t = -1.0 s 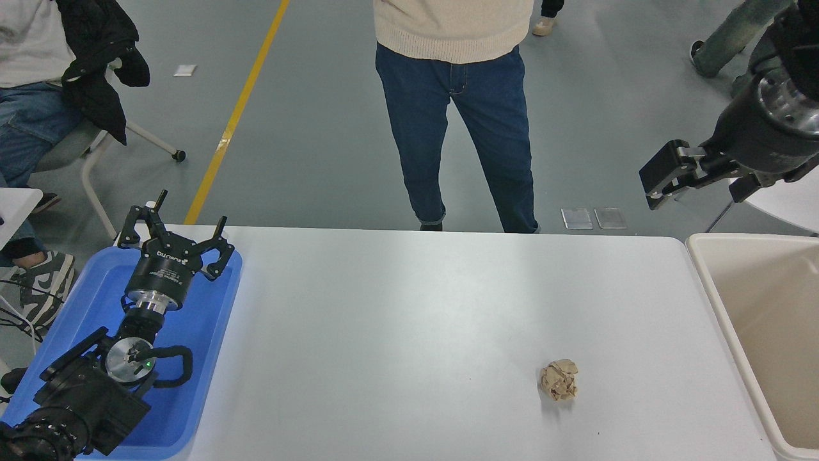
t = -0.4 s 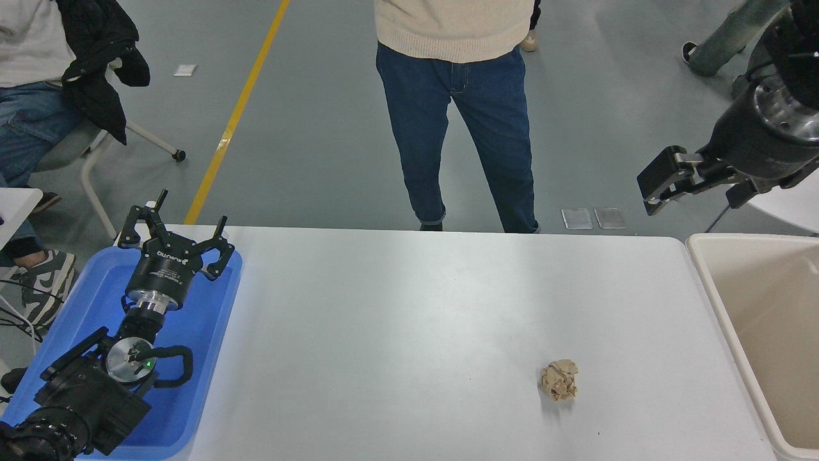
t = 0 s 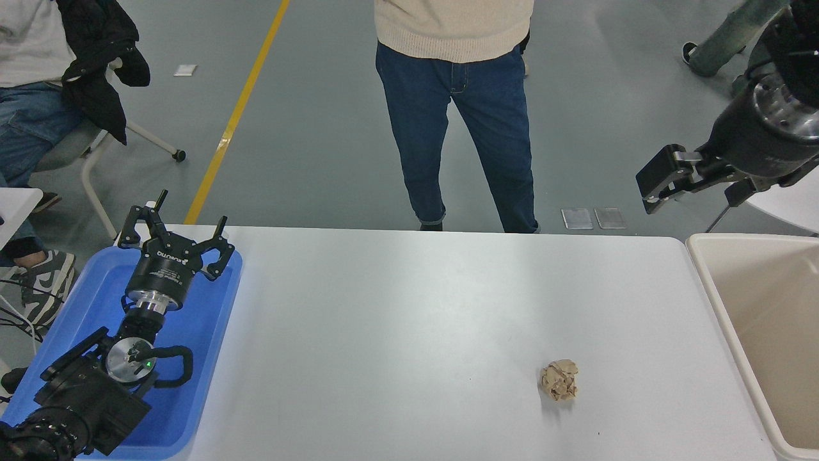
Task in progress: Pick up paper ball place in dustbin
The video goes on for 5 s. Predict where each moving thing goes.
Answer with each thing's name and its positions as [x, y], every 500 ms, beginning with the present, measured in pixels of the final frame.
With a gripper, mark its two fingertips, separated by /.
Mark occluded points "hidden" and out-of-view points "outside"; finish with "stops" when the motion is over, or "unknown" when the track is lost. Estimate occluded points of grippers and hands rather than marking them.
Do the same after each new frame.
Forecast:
crumpled brown paper ball: [559, 380] [559, 380] [559, 380] [559, 380] [559, 380] [559, 380] [560, 381] [562, 382] [570, 379] [593, 364] [628, 285]
robot's right gripper: [652, 209]/[729, 203] [652, 214]/[728, 208] [648, 235]/[723, 229] [612, 291]/[678, 289] [568, 319]/[624, 322] [549, 357]/[599, 360] [542, 374]/[589, 377] [553, 383]/[574, 385] [568, 387]/[568, 387] [592, 366]/[592, 366] [621, 298]/[621, 298]

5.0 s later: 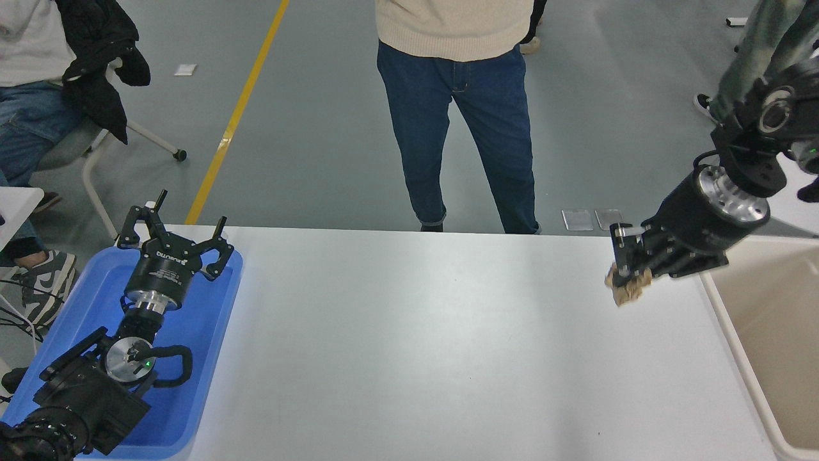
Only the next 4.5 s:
crumpled brown paper ball: [628, 283] [661, 231] hidden hidden hidden hidden hidden hidden hidden hidden
robot's right gripper: [622, 295]/[622, 295] [653, 233]/[653, 233] [783, 247]/[783, 247] outside outside outside outside outside outside [789, 253]/[773, 303]

